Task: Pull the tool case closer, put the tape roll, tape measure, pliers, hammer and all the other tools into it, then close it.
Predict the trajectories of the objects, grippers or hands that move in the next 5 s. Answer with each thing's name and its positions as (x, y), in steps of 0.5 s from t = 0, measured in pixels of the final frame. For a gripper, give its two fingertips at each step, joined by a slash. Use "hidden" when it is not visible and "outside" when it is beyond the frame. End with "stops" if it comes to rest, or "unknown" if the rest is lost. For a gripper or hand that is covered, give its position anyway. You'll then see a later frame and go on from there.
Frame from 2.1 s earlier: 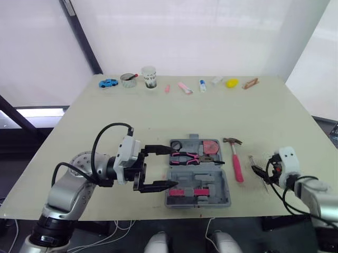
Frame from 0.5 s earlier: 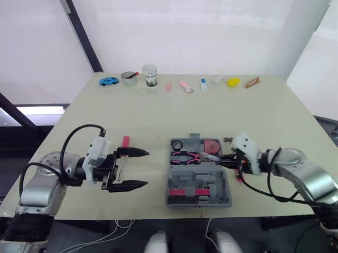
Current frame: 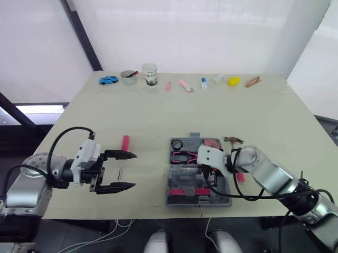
clear voltage tester screwdriver: (199, 169) (191, 173) stops
left gripper: (137, 156)/(136, 184) (135, 154)/(134, 181) (136, 157)/(135, 184) (138, 156)/(137, 184) (138, 156)/(137, 183) (135, 154)/(138, 178) (132, 152)/(140, 172) (101, 159)/(118, 170) (95, 160)/(114, 169) (108, 154)/(125, 167) (146, 144)/(156, 164)
right gripper: (198, 171)/(199, 167) (189, 176)/(190, 171) (190, 175)/(191, 171) (190, 173)/(191, 170) (188, 172)/(189, 170) (194, 166)/(194, 163) (199, 160)/(200, 157) (248, 170)/(255, 167) (267, 172)/(280, 168) (260, 165)/(278, 161) (237, 150)/(254, 146)

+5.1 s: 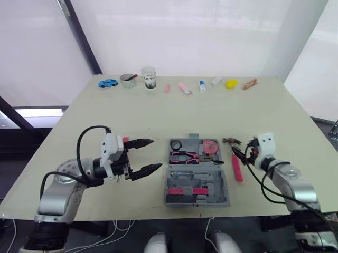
pink-handled hammer: (235, 159) (237, 158) (242, 159) (248, 172) (246, 176) (243, 181) (243, 182) (243, 182) (243, 182) (244, 180) (265, 177)
left gripper: (154, 141)/(163, 164) (164, 137)/(171, 161) (166, 137)/(172, 161) (171, 141)/(175, 168) (169, 143)/(173, 171) (168, 145)/(170, 173) (165, 147)/(168, 176) (163, 148)/(166, 177) (163, 148)/(167, 176) (165, 148)/(169, 176) (170, 147)/(174, 176)
right gripper: (231, 146)/(248, 142) (228, 145)/(239, 141) (234, 148)/(239, 147) (240, 158)/(246, 156) (244, 165)/(254, 158) (247, 171)/(262, 161) (250, 173)/(251, 151) (252, 175)/(237, 157) (250, 172)/(230, 164) (248, 170)/(240, 168) (267, 176)/(264, 173)

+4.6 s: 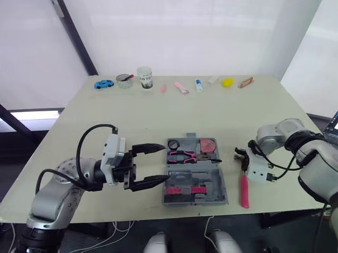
pink-handled hammer: (245, 180) (270, 177) (251, 157) (250, 164) (249, 169) (249, 169) (249, 169) (249, 168) (247, 164) (212, 173) (202, 178)
left gripper: (166, 148)/(170, 176) (172, 147)/(175, 177) (172, 146)/(174, 175) (174, 145)/(175, 174) (175, 145)/(176, 174) (175, 145)/(175, 174) (174, 145)/(175, 174) (174, 146)/(174, 175) (170, 149)/(167, 178) (154, 157)/(151, 185) (144, 159)/(141, 187)
right gripper: (247, 170)/(242, 169) (273, 178)/(269, 174) (255, 168)/(257, 163) (243, 169)/(256, 163) (238, 171)/(258, 164) (243, 173)/(261, 167) (246, 174)/(259, 169) (248, 171)/(253, 169) (248, 168)/(251, 165) (217, 176)/(220, 172) (207, 179)/(208, 175)

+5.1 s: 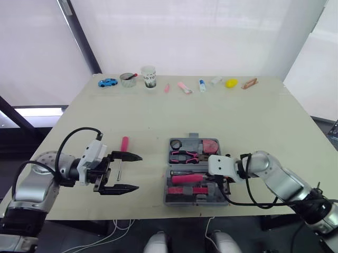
left gripper: (143, 159)/(139, 187) (142, 159)/(139, 187) (143, 159)/(139, 187) (143, 160)/(140, 187) (144, 160)/(141, 188) (145, 162)/(141, 191) (137, 161)/(139, 185) (114, 161)/(127, 174) (101, 164)/(119, 171) (92, 162)/(114, 164) (98, 152)/(119, 151)
right gripper: (205, 180)/(206, 176) (202, 181)/(203, 177) (199, 183)/(200, 179) (194, 183)/(195, 180) (190, 182)/(191, 180) (189, 178)/(190, 176) (219, 158)/(221, 156) (256, 175)/(271, 169) (266, 182)/(285, 174) (260, 179)/(277, 168) (227, 176)/(238, 153)

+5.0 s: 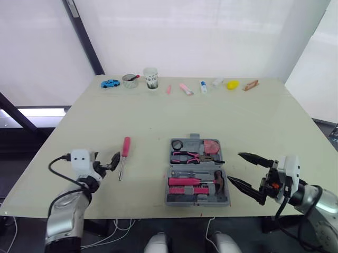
pink-handled screwdriver: (123, 157) (123, 157) (123, 160) (127, 167) (135, 179) (138, 184) stops
left gripper: (98, 152)/(119, 151) (112, 155)/(133, 154) (118, 156)/(130, 156) (125, 161)/(131, 162) (133, 173)/(139, 173) (128, 175)/(146, 174) (132, 155)/(148, 168) (148, 157)/(139, 181) (152, 169)/(127, 180) (148, 172)/(130, 177) (145, 174)/(135, 175)
right gripper: (227, 176)/(238, 153) (226, 178)/(233, 153) (227, 181)/(234, 156) (228, 184)/(235, 158) (231, 187)/(237, 160) (234, 198)/(237, 167) (232, 196)/(235, 167) (230, 191)/(234, 162) (230, 188)/(234, 160) (233, 193)/(236, 164) (236, 197)/(237, 167)

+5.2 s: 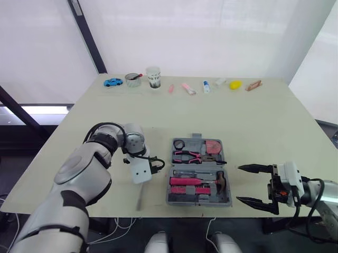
pink-handled screwdriver: (142, 183) (138, 183) (120, 189) (130, 171) (133, 150) (129, 172) (132, 174) (132, 176) (131, 175) (130, 174) (148, 160)
left gripper: (146, 173)/(139, 173) (139, 176)/(133, 177) (123, 186)/(118, 191) (126, 168)/(128, 176) (130, 151)/(135, 154) (126, 171)/(133, 173) (128, 171)/(139, 175) (126, 170)/(145, 176) (125, 172)/(143, 175) (126, 173)/(135, 175) (144, 159)/(150, 164)
right gripper: (236, 197)/(237, 168) (236, 199)/(238, 169) (235, 198)/(237, 168) (232, 197)/(233, 168) (231, 197)/(232, 168) (231, 188)/(233, 161) (230, 188)/(233, 161) (230, 190)/(233, 162) (230, 190)/(233, 162) (230, 190)/(233, 163) (234, 192)/(237, 164)

